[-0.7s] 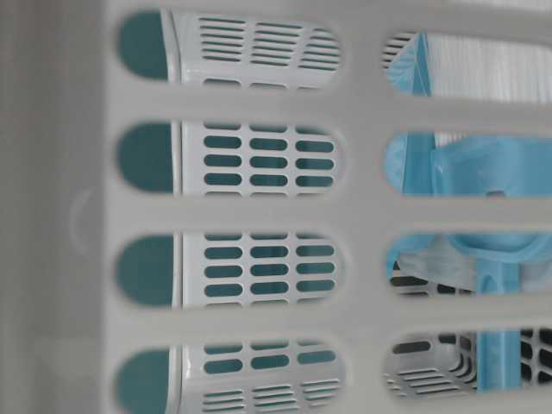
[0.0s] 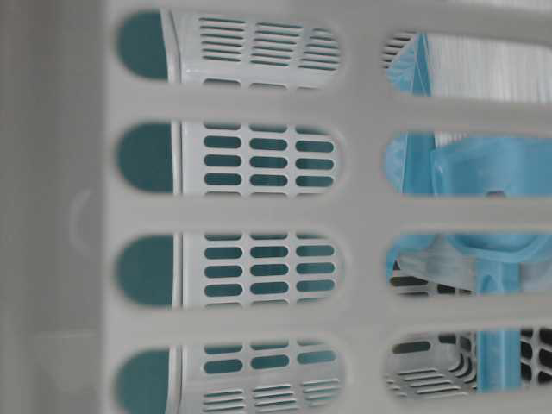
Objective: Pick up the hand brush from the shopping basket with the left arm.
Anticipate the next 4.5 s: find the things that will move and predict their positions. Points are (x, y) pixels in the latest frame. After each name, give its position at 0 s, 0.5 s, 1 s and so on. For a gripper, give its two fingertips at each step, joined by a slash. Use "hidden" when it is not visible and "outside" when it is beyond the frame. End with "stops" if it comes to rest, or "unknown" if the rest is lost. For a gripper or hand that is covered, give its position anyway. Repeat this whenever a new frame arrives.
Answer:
blue hand brush with white bristles: (497, 185) (497, 185) (497, 185) (497, 185) (497, 185) (497, 185) (498, 187) (415, 187) (252, 185) hidden
black robot gripper: outside outside (317, 319)/(280, 307) (423, 323)/(335, 306) (519, 337)/(420, 314) (550, 350)/(495, 325) (550, 346)/(526, 330) (483, 347)/(469, 337) (352, 352)/(328, 342) outside

